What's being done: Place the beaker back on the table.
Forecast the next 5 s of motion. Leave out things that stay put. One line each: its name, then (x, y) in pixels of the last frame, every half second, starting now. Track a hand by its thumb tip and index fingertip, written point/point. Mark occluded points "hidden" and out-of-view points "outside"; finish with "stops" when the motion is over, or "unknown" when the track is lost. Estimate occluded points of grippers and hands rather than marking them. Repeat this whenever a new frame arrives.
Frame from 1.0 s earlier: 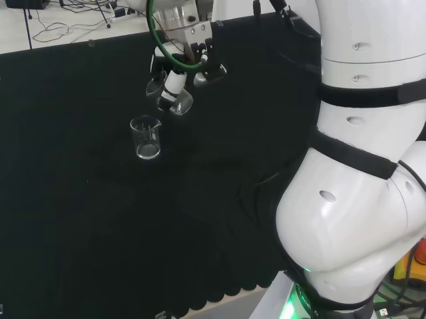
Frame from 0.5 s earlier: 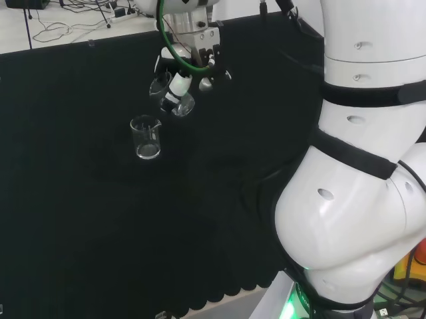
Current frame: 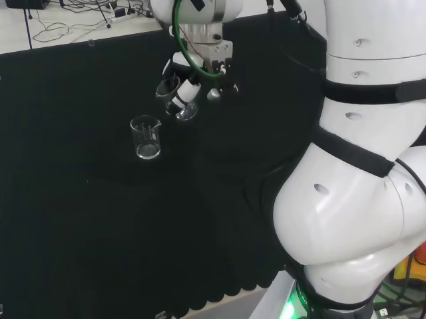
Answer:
clear glass beaker: (177, 99) (181, 103) (180, 109) (179, 114) (181, 115) (183, 116) (183, 118) (182, 119) (183, 119) (183, 120) (184, 116)
robot hand: (170, 111)/(166, 84) (174, 114)/(171, 87) (173, 119)/(171, 92) (172, 123)/(171, 97) (173, 124)/(174, 99) (176, 124)/(177, 100) (175, 126)/(176, 102) (176, 128)/(176, 103) (177, 129)/(177, 104) (179, 131)/(178, 105) (183, 124)/(175, 96)

